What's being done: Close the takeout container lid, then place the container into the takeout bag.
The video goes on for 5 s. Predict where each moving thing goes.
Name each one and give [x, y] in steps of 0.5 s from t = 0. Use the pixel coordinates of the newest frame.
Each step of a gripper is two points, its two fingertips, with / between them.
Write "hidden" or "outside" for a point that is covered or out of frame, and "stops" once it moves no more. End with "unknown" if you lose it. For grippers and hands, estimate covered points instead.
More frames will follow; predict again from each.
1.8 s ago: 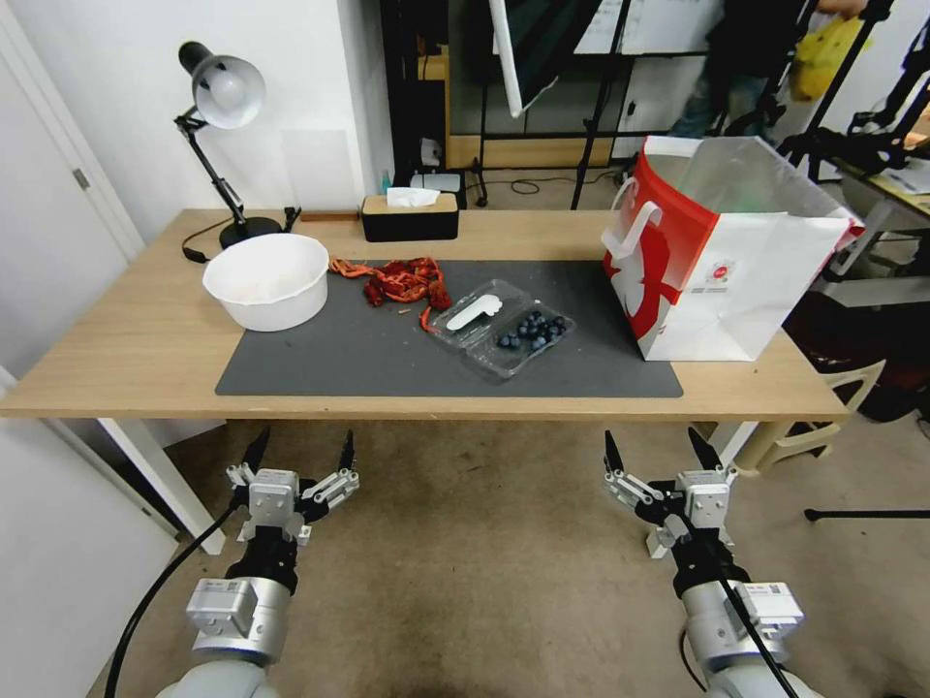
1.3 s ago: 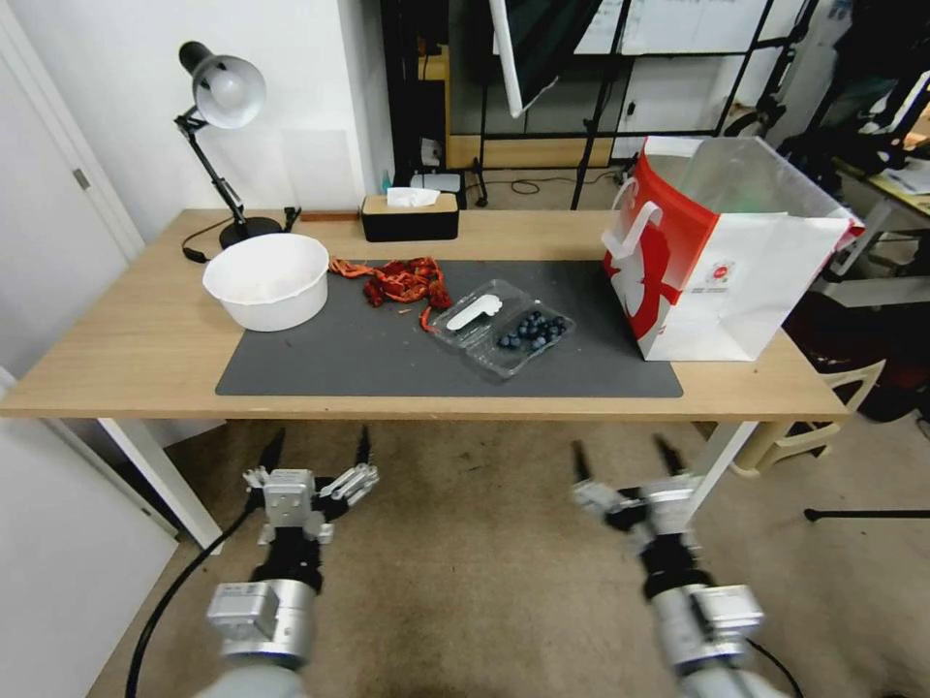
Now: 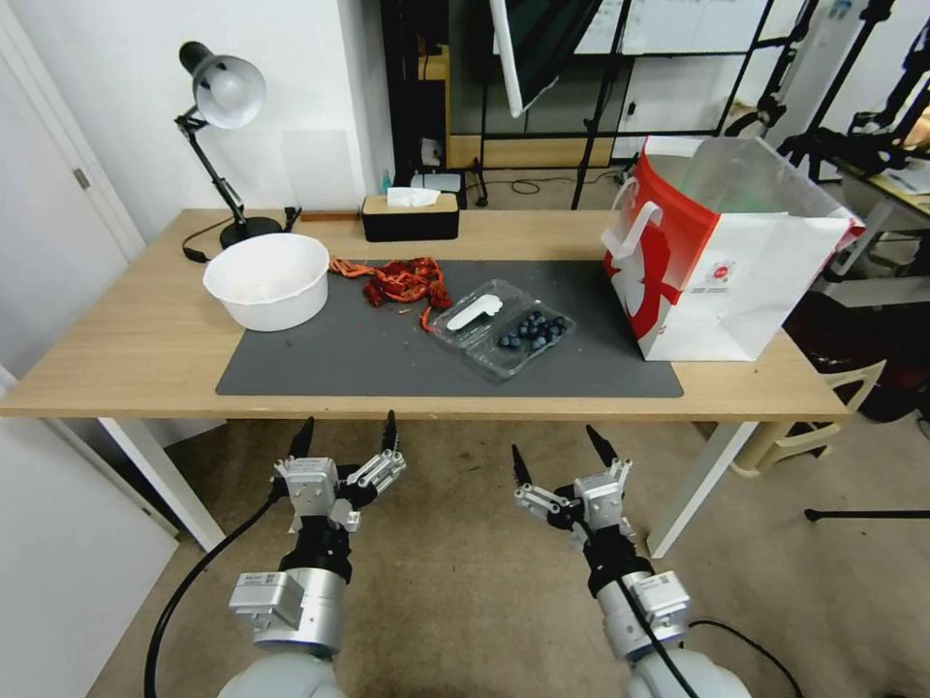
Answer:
clear plastic clamshell container of blueberries: [503, 329] [503, 329] [503, 329] [503, 329] [503, 329] [503, 329] [503, 329] [504, 329] [510, 328] [523, 329] [533, 338]
robot's left gripper: [315, 419]/[391, 413] [355, 400]/[419, 394] [417, 375]/[458, 356] [438, 344]/[469, 311] [453, 355]/[487, 319] [452, 358]/[486, 319] [460, 352]/[494, 313] [473, 350]/[507, 311] [482, 346]/[514, 305] [512, 353]/[544, 310] [542, 371]/[577, 330]
robot's right gripper: [584, 429]/[513, 449] [602, 414]/[530, 436] [601, 410]/[531, 433] [611, 410]/[541, 430] [616, 411]/[546, 432] [615, 414]/[545, 435] [614, 416]/[543, 437] [615, 420]/[545, 441] [613, 423]/[543, 444] [616, 428]/[547, 449] [615, 432]/[546, 452]

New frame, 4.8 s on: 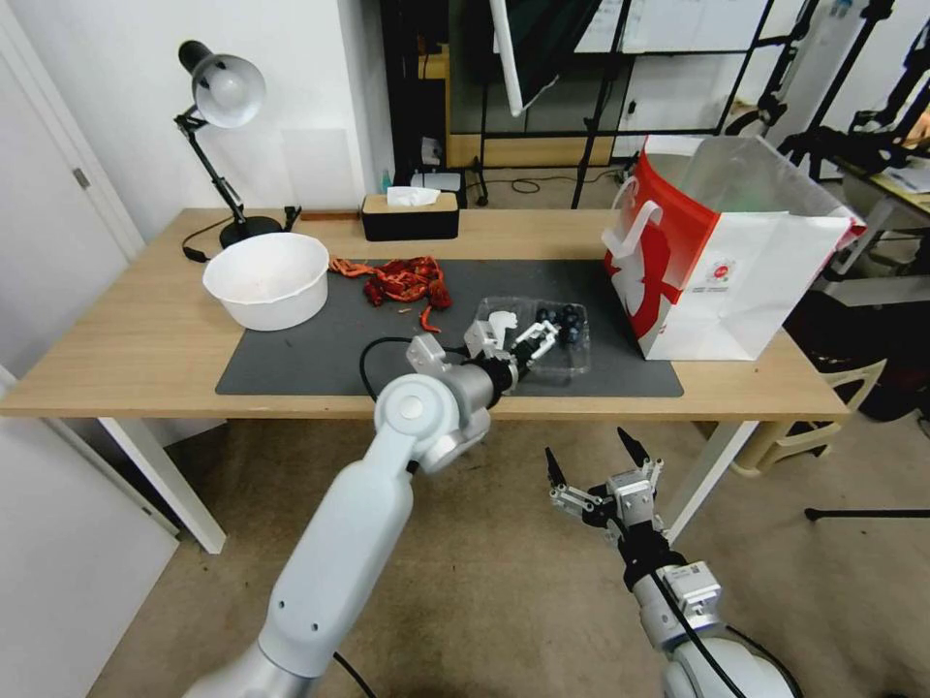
robot's left gripper: [531, 367]/[566, 326] [550, 375]/[587, 334] [546, 385]/[584, 343] [550, 385]/[589, 341] [475, 413]/[520, 383] [395, 414]/[459, 422] [354, 433]/[421, 446] [358, 437]/[425, 449] [372, 430]/[436, 433] [439, 417]/[479, 388] [493, 397]/[526, 359]
robot's right gripper: [616, 431]/[547, 451] [615, 433]/[546, 454] [613, 435]/[545, 455] [608, 436]/[539, 457] [607, 434]/[539, 455] [617, 433]/[548, 453] [628, 430]/[559, 445] [642, 434]/[574, 448] [648, 432]/[578, 445] [651, 422]/[581, 435] [657, 421]/[586, 434]

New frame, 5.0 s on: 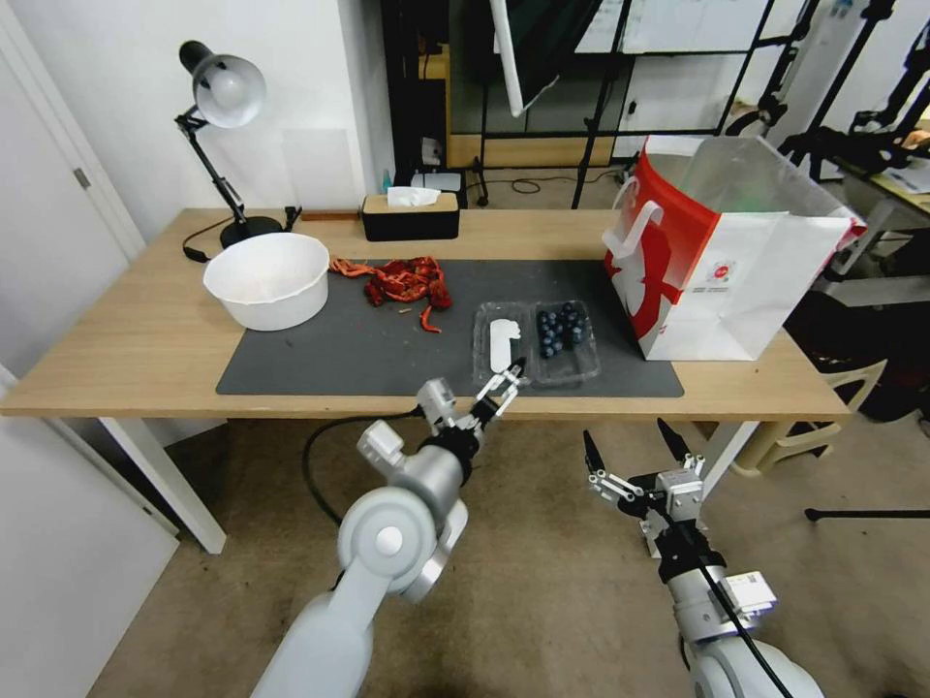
clear plastic clamshell container of blueberries: [535, 343] [535, 343] [535, 343] [535, 343] [535, 343] [538, 342] [546, 337] [554, 333] [561, 336] [568, 338] [570, 337]
robot's left gripper: [493, 397]/[526, 359] [519, 388]/[551, 344] [518, 391]/[550, 346] [519, 393]/[552, 348] [517, 391]/[550, 346] [518, 382]/[550, 338] [506, 351]/[551, 324] [532, 331]/[580, 307] [585, 335]/[636, 319] [583, 351]/[616, 332] [577, 352]/[585, 349]
robot's right gripper: [657, 421]/[586, 434] [662, 424]/[590, 435] [662, 424]/[591, 436] [664, 426]/[593, 438] [663, 428]/[593, 440] [661, 431]/[591, 443] [660, 433]/[590, 446] [661, 433]/[590, 446] [662, 434]/[591, 447] [668, 430]/[597, 444] [756, 375]/[672, 383]

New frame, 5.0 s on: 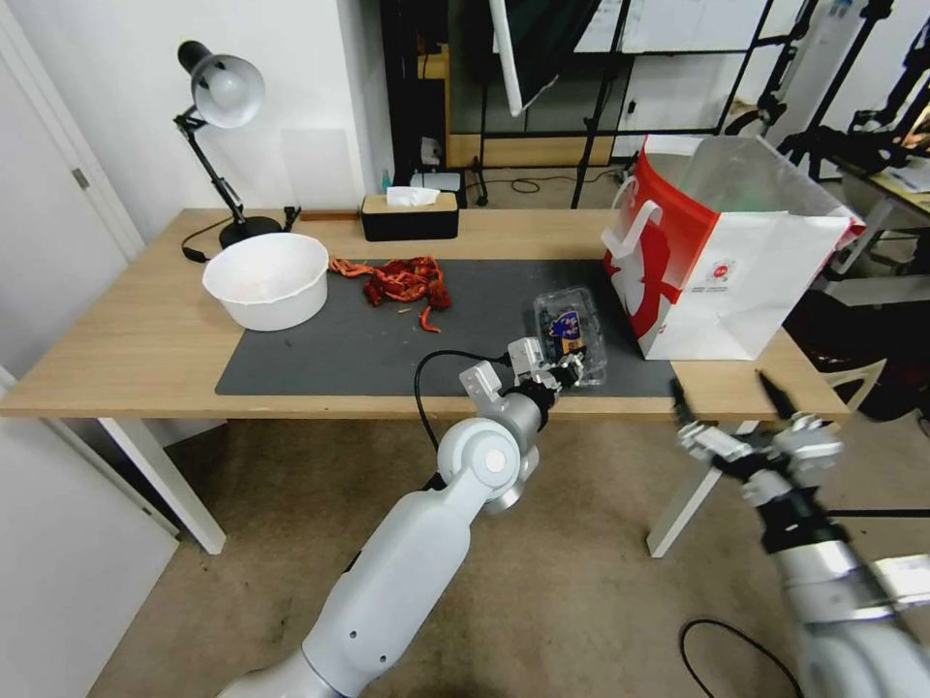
clear plastic clamshell container of blueberries: [570, 337] [570, 337] [570, 336] [568, 336] [567, 337] [566, 338] [565, 340] [562, 341] [562, 336] [566, 319] [570, 302]
robot's left gripper: [577, 352]/[585, 349] [580, 353]/[580, 353] [572, 354]/[572, 354] [570, 354]/[570, 354] [568, 357]/[569, 357] [566, 360]/[566, 360] [565, 358]/[565, 358] [561, 355]/[561, 355] [552, 355]/[552, 355] [519, 362]/[519, 361] [448, 388]/[466, 386]
robot's right gripper: [756, 375]/[672, 383] [786, 349]/[722, 334] [682, 349]/[641, 327] [636, 335]/[596, 314] [619, 341]/[577, 322] [599, 346]/[559, 326] [584, 350]/[552, 330] [568, 350]/[558, 343] [566, 344]/[566, 344] [562, 336]/[562, 335] [552, 314]/[552, 314]

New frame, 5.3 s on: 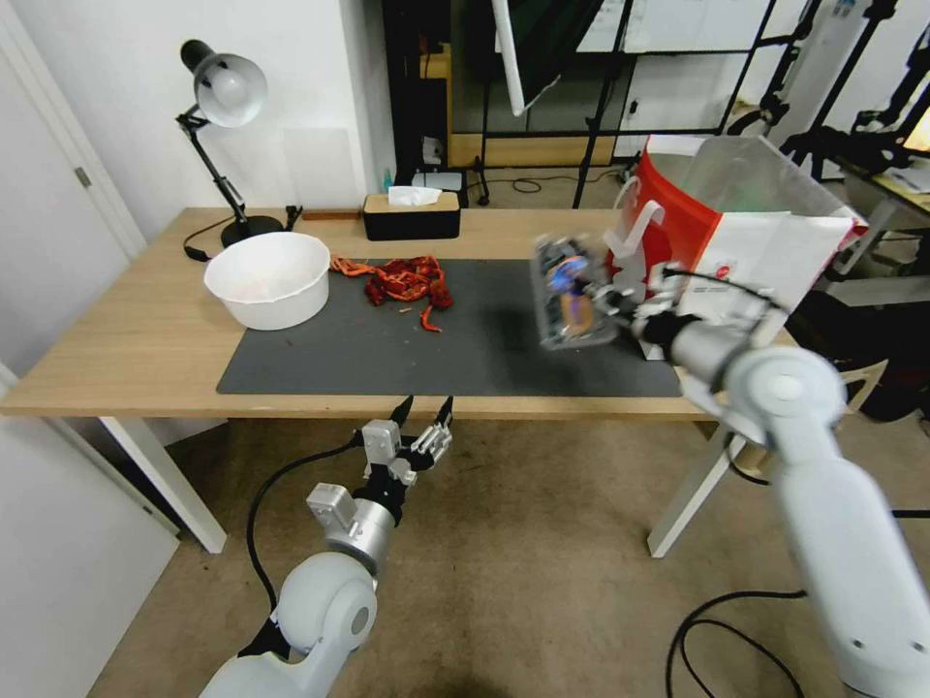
clear plastic clamshell container of blueberries: [573, 292] [628, 242] [684, 193] [715, 189] hidden hidden hidden hidden hidden hidden hidden
robot's left gripper: [417, 398]/[452, 395] [355, 429]/[414, 430] [337, 439]/[398, 437] [335, 436]/[395, 433] [333, 433]/[393, 430] [328, 432]/[389, 429] [324, 432]/[386, 431] [318, 438]/[381, 437] stops
robot's right gripper: [557, 294]/[556, 294] [720, 115]/[720, 115] [789, 101]/[788, 101] [766, 167]/[746, 155] [773, 156]/[723, 131] [676, 209]/[617, 208] [665, 322]/[598, 333] [654, 396]/[587, 403] [636, 429]/[571, 432] stops

